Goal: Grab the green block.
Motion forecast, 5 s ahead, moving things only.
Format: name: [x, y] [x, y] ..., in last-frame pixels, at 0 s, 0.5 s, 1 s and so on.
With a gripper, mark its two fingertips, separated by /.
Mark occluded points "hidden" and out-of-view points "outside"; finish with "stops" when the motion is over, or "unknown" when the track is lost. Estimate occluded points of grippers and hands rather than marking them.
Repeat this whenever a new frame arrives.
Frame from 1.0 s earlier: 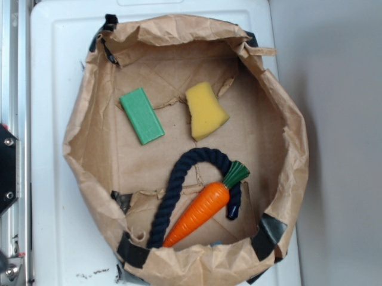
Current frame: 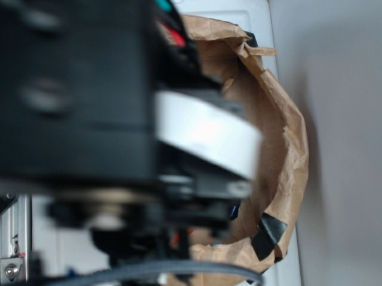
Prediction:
black robot gripper: [122, 223]/[134, 137] [183, 229]/[194, 143] [200, 229]/[212, 143] [202, 195]/[223, 113] [130, 140]/[160, 64] [141, 142]/[165, 69] [142, 143]/[166, 70] [129, 142]/[169, 76] [116, 141]/[171, 82] [116, 140]/[172, 82] [118, 142]/[171, 86]

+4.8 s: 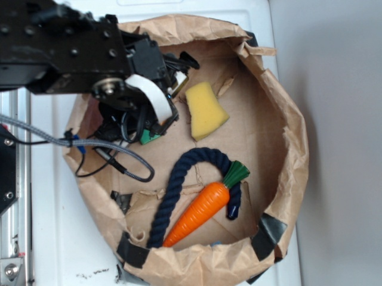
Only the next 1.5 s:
green block: [142, 116] [142, 116] [147, 117] [151, 118]
black robot gripper: [121, 144]/[176, 86] [114, 139]/[165, 85] [130, 131]/[161, 99] [140, 127]/[162, 107]

